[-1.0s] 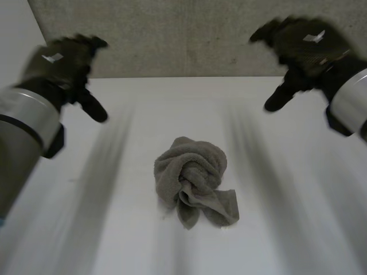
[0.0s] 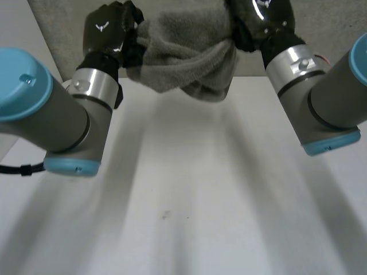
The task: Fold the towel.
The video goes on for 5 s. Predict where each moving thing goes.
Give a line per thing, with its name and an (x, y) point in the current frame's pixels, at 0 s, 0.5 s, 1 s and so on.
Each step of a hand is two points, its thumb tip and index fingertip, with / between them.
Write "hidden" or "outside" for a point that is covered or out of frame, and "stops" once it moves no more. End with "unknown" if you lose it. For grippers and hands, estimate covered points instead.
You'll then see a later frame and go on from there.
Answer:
gray towel: (186, 53) (198, 184) (202, 212) (201, 212) (189, 164) (186, 150) (190, 180) (192, 184) (191, 183) (186, 169) (181, 134)
left five-fingered robot hand: (139, 55)/(142, 22) (146, 187)/(161, 137) (161, 206)/(181, 156) (159, 214)/(172, 179) (144, 152)/(153, 129) (136, 177)/(142, 149) (125, 213)/(137, 172) (122, 162)/(134, 119) (126, 158)/(139, 141) (118, 116)/(129, 100) (112, 86)/(123, 70)
right five-fingered robot hand: (239, 45)/(231, 20) (235, 169)/(210, 129) (266, 193)/(239, 149) (256, 196)/(234, 161) (244, 145)/(231, 126) (251, 159)/(238, 143) (277, 175)/(261, 151) (281, 162)/(257, 118) (260, 165)/(237, 124) (233, 132)/(212, 94) (246, 85)/(233, 59)

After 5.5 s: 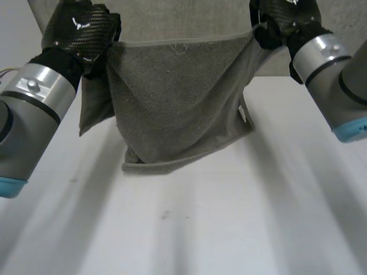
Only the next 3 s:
gray towel: (175, 99) (193, 162) (188, 137) (182, 48) (186, 83) (191, 119) (194, 147)
left five-fingered robot hand: (107, 57)/(116, 39) (128, 194)/(142, 174) (119, 181)/(127, 163) outside outside outside (117, 178)/(125, 159)
right five-fingered robot hand: (260, 39)/(254, 25) (259, 189)/(243, 176) (257, 174)/(240, 159) outside outside outside (287, 176)/(282, 165)

